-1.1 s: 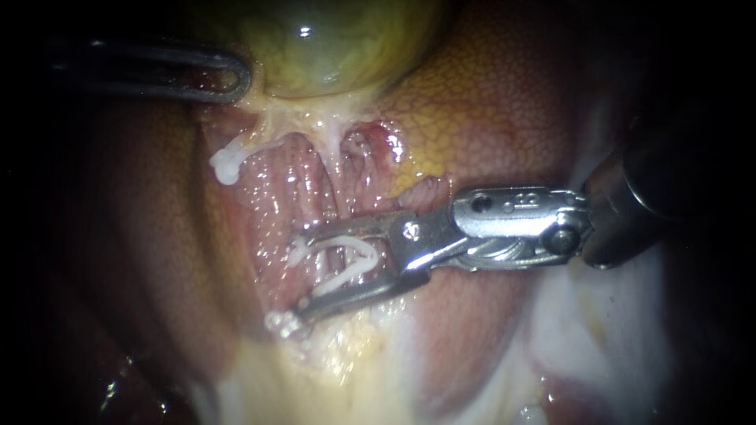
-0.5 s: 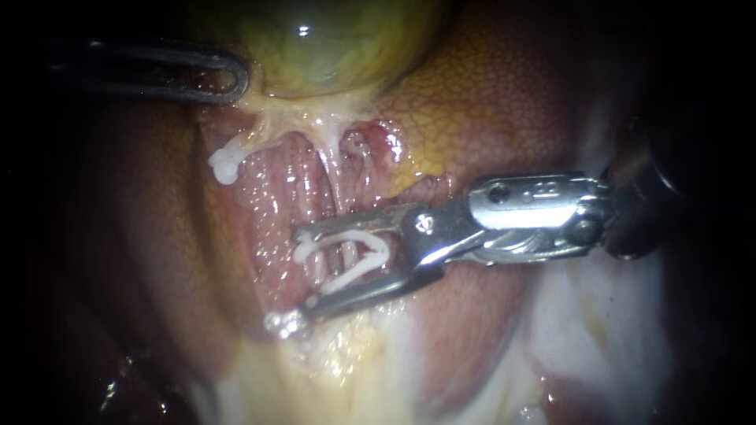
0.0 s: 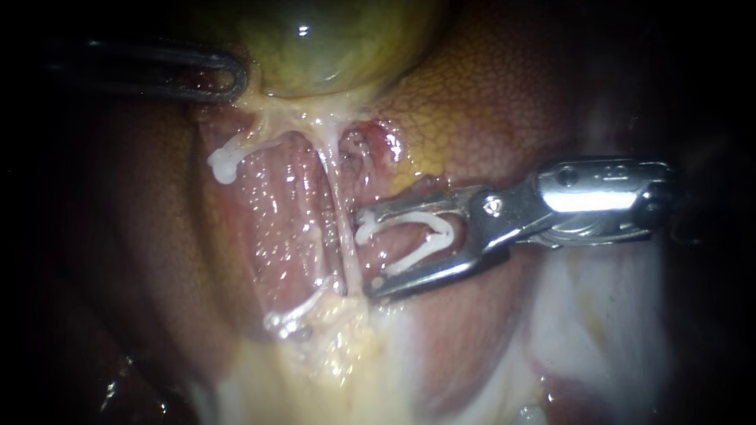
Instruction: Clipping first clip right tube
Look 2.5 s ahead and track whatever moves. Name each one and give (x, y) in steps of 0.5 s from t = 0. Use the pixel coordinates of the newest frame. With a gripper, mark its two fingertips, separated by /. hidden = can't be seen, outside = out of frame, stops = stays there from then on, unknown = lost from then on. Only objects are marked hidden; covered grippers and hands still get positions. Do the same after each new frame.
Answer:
white surgical clip: (405, 244) (385, 250) (365, 255) (351, 264) (344, 277) (338, 290)
right gripper: (358, 217)/(370, 292) (341, 224)/(351, 296) (323, 231)/(332, 300) (309, 245)/(316, 305) (300, 271)/(305, 314) (291, 296)/(294, 322)

